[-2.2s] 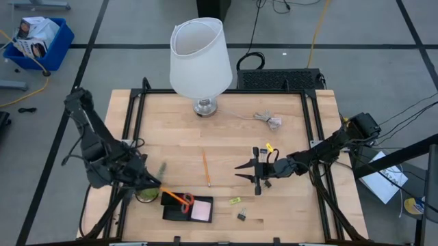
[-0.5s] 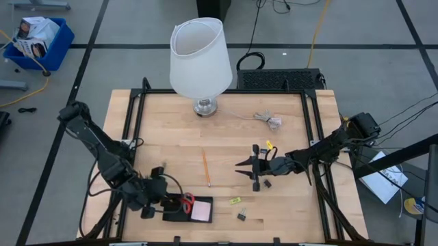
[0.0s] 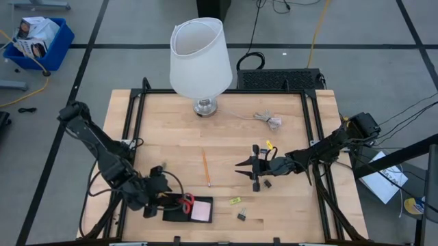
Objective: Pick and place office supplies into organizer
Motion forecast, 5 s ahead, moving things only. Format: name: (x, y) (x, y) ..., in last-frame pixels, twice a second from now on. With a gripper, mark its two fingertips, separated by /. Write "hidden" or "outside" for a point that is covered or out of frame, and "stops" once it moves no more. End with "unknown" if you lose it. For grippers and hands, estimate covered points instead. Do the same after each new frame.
green eraser: (235, 200) (235, 200) (235, 200) (235, 200) (235, 199) (237, 200) (237, 188) (236, 173) (235, 167) stops
robot's left gripper: (173, 192)/(172, 202) (185, 178)/(185, 191) (198, 158)/(199, 173) (197, 159)/(199, 173) (197, 160)/(199, 174) (197, 160)/(199, 174) (197, 159)/(199, 173) (210, 155)/(213, 165) (221, 158)/(225, 167) (226, 162)/(229, 170) (227, 162)/(231, 170)
robot's right gripper: (235, 170)/(235, 166) (241, 181)/(240, 176) (241, 202)/(238, 194) (236, 205)/(234, 196) (240, 202)/(238, 195) (239, 201)/(238, 198) (234, 191)/(234, 187) (234, 171)/(234, 168) (234, 169)/(234, 166) stops

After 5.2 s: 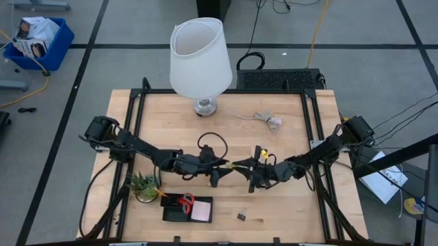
green eraser: (232, 165) (231, 165) (231, 166) (228, 173) (212, 185) (196, 197) (177, 208) (170, 213) (174, 216) (177, 213) (178, 213)
robot's left gripper: (229, 162)/(233, 170) (231, 165)/(233, 169) (232, 167)/(232, 168) (231, 173)/(231, 174) (229, 183)/(229, 184) (210, 198)/(210, 199) (175, 210)/(175, 211) (169, 214)/(169, 215) (171, 219)/(171, 220) (172, 217)/(172, 219) (176, 224)/(176, 224)
robot's right gripper: (232, 167)/(232, 164) (232, 168)/(232, 165) (232, 169)/(232, 166) (232, 177)/(232, 172) (237, 183)/(238, 176) (241, 180)/(243, 173) (240, 172)/(241, 166) (238, 166)/(240, 160) (239, 161)/(241, 156) stops

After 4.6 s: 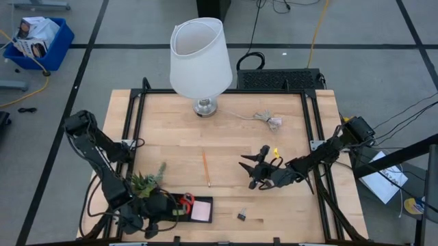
robot's left gripper: (172, 217)/(172, 218) (178, 223)/(178, 225) (203, 184)/(204, 196) (215, 160)/(218, 175) stops
robot's right gripper: (239, 162)/(241, 156) (238, 162)/(241, 156) (243, 165)/(246, 158) (262, 195)/(260, 187) (272, 191)/(269, 180) (273, 188)/(270, 177) (272, 187)/(268, 176) (270, 188)/(265, 178) (268, 190)/(264, 180) (272, 187)/(269, 178) (269, 188)/(266, 181)

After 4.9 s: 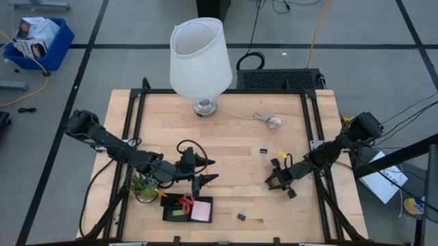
black binder clip: (269, 184) (262, 182) (253, 178) (242, 172) (233, 169) (224, 169) (220, 166) (220, 169) (220, 169) (219, 169) (217, 177)
robot's left gripper: (215, 162)/(219, 174) (215, 160)/(219, 172) (214, 165)/(217, 176) (212, 160)/(217, 169) (212, 165)/(216, 175) (212, 163)/(217, 172) (212, 163)/(216, 172) (212, 164)/(216, 170) (214, 166)/(215, 167) (214, 170)/(214, 170) (212, 177)/(212, 178)
robot's right gripper: (269, 187)/(267, 181) (263, 187)/(260, 180) (247, 180)/(246, 173) (235, 167)/(235, 159) (231, 173)/(230, 165) (220, 173)/(220, 166) (216, 169)/(217, 162) (216, 171)/(216, 164) (216, 172)/(216, 165) (216, 172)/(216, 163) (219, 173)/(220, 162)

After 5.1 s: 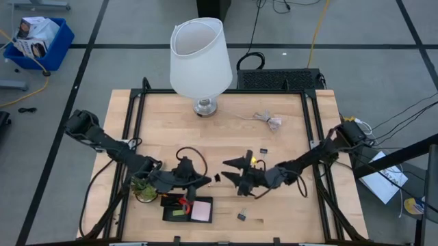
black binder clip: (216, 178) (202, 191) (188, 204) (177, 214) (178, 214) (180, 215) (181, 217) (181, 217) (181, 217) (181, 217) hidden
black desk organizer: (187, 208) (187, 208) (187, 208) (187, 208) (187, 208) (187, 208) (187, 208) (187, 208) (187, 208) (187, 208) (194, 202)
robot's left gripper: (211, 180)/(211, 181) (193, 203)/(193, 204) (172, 214)/(172, 214) (170, 215)/(170, 216) (172, 213)/(172, 214) (174, 215)/(174, 216) (174, 235)/(174, 236) (174, 225)/(174, 225) (173, 217)/(173, 219) (176, 214)/(177, 217) (192, 194)/(193, 196)
robot's right gripper: (221, 172)/(223, 162) (232, 169)/(235, 160) (236, 147)/(242, 139) (251, 155)/(254, 146) (266, 147)/(269, 139) stops

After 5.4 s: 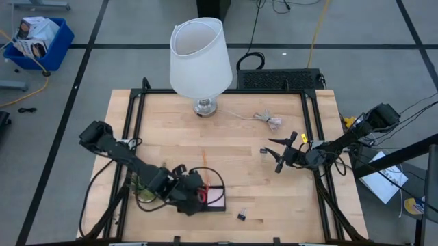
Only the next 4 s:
robot's left gripper: (199, 188)/(199, 190) (206, 181)/(207, 183) (229, 180)/(230, 182) (235, 178)/(236, 179) (234, 177)/(236, 179) (211, 166)/(213, 166) (205, 158)/(207, 158) stops

